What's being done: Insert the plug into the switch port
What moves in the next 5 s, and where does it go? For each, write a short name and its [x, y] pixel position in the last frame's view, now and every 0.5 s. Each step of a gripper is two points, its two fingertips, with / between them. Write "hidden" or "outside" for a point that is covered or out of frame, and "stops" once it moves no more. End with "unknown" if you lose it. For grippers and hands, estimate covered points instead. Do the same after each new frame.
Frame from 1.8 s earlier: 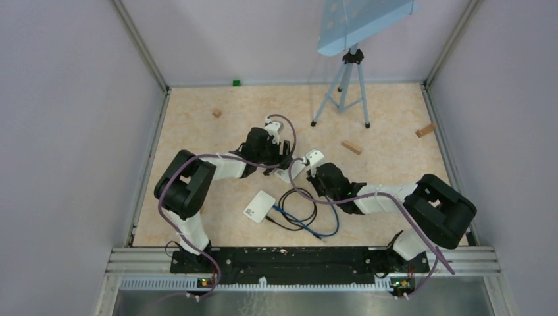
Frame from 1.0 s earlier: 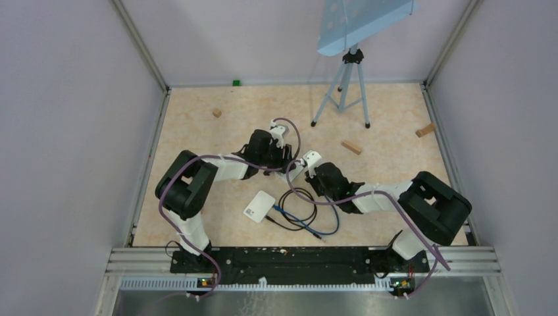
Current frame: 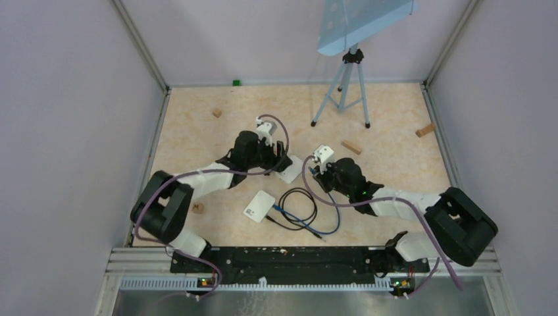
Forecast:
robot's left gripper: [278, 158]/[292, 162] [298, 164]/[309, 165] [300, 167]/[311, 168] [301, 160]/[308, 160] [307, 162]/[307, 162] [306, 163]/[306, 163] [307, 163]/[307, 163] [306, 163]/[308, 163] [273, 149]/[286, 148] [273, 158]/[285, 159] [279, 158]/[290, 160]
robot's right gripper: [314, 176]/[316, 174] [307, 164]/[309, 162] [307, 164]/[309, 162] [306, 169]/[308, 167] [306, 170]/[307, 168] [307, 173]/[312, 167] [307, 171]/[310, 166] [308, 169]/[309, 169] [311, 174]/[312, 173] [311, 183]/[312, 182] [311, 181]/[312, 180]

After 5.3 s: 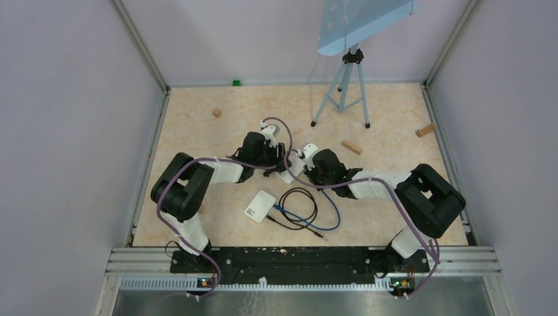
robot's left gripper: [280, 162]/[291, 164] [282, 160]/[293, 163] [286, 161]/[295, 163] [287, 161]/[296, 163] stops

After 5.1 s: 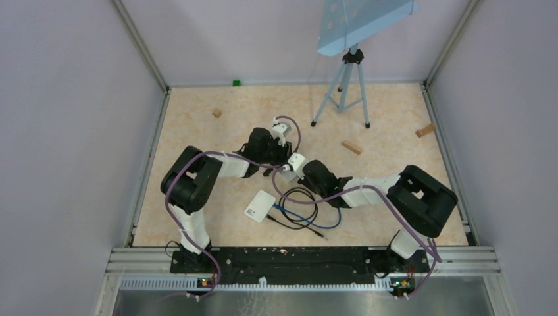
blue ethernet cable: [314, 206] [314, 207] [313, 208] [313, 206] [314, 201] [315, 195] [312, 191] stops
robot's left gripper: [291, 159]/[298, 163] [291, 159]/[298, 163] [291, 159]/[298, 163] [291, 160]/[298, 163] [289, 160]/[298, 164] [280, 160]/[290, 162] [281, 160]/[290, 163] [281, 161]/[291, 163] [275, 137]/[288, 142] [277, 137]/[287, 147] [298, 147]/[303, 163]
robot's right gripper: [311, 177]/[312, 176] [309, 178]/[310, 177] [310, 178]/[311, 177] [311, 177]/[311, 176] [311, 180]/[311, 180] [312, 175]/[313, 174] [316, 161]/[317, 160] [318, 164]/[318, 162] [318, 158]/[319, 157] [312, 154]/[313, 153] [307, 157]/[308, 156]

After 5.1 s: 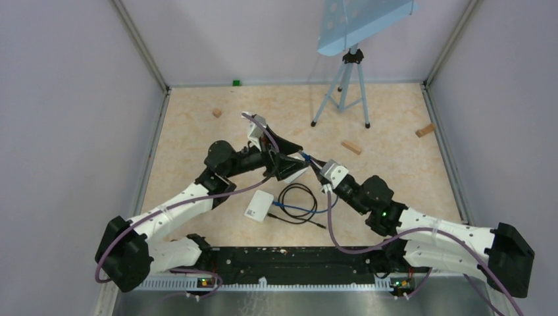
blue ethernet cable: [313, 189] [311, 196] [308, 203] [306, 210] [305, 216] [306, 220] [308, 219] [313, 212] [315, 208] stops
robot's left gripper: [302, 147]/[307, 161] [307, 151]/[309, 155] [309, 163]/[309, 163] [292, 197]/[292, 197] [287, 210]/[287, 210] [286, 213]/[286, 213] [294, 186]/[284, 218] [276, 152]/[290, 173] [267, 156]/[283, 160] [279, 159]/[290, 163] [296, 168]/[303, 168]
robot's right gripper: [306, 158]/[307, 157] [307, 159]/[308, 158] [302, 168]/[309, 157] [301, 209]/[301, 196] [292, 215]/[290, 206] [286, 213]/[286, 211] [295, 193]/[295, 192] [318, 168]/[318, 167] [316, 175]/[317, 174] [314, 179]/[315, 178] [311, 175]/[312, 174]

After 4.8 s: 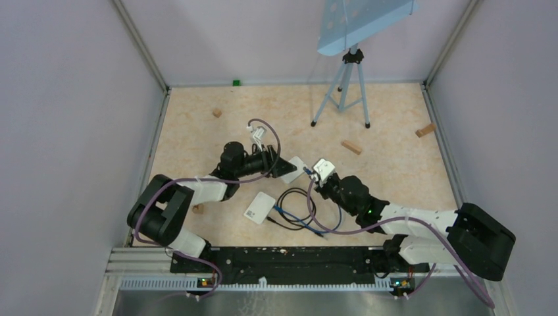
robot's left gripper: [290, 166]/[297, 167] [301, 164]/[306, 164] [306, 165]/[309, 164] [309, 167]/[312, 167] [311, 168]/[311, 168] [311, 177]/[311, 177] [311, 175]/[311, 175] [309, 173]/[311, 174] [286, 147]/[296, 149] [276, 160]/[288, 162] [278, 159]/[290, 162]

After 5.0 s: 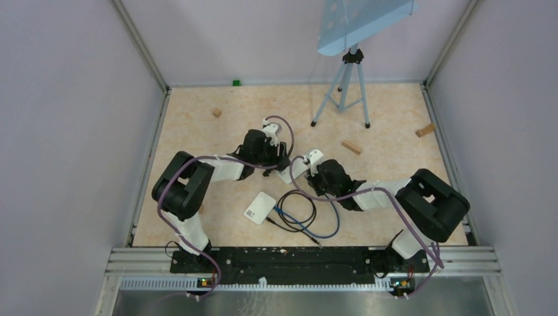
blue ethernet cable: [315, 213] [315, 211] [315, 210] [315, 209] [315, 207] [315, 205] [315, 203] stops
robot's left gripper: [278, 159]/[290, 162] [285, 159]/[297, 163] [288, 160]/[298, 164] [289, 160]/[299, 165] [289, 159]/[298, 163] stops
robot's right gripper: [310, 182]/[311, 181] [311, 179]/[312, 178] [309, 178]/[310, 178] [309, 176]/[310, 175] [308, 176]/[309, 176] [308, 173]/[309, 172] [308, 172]/[309, 171] stops

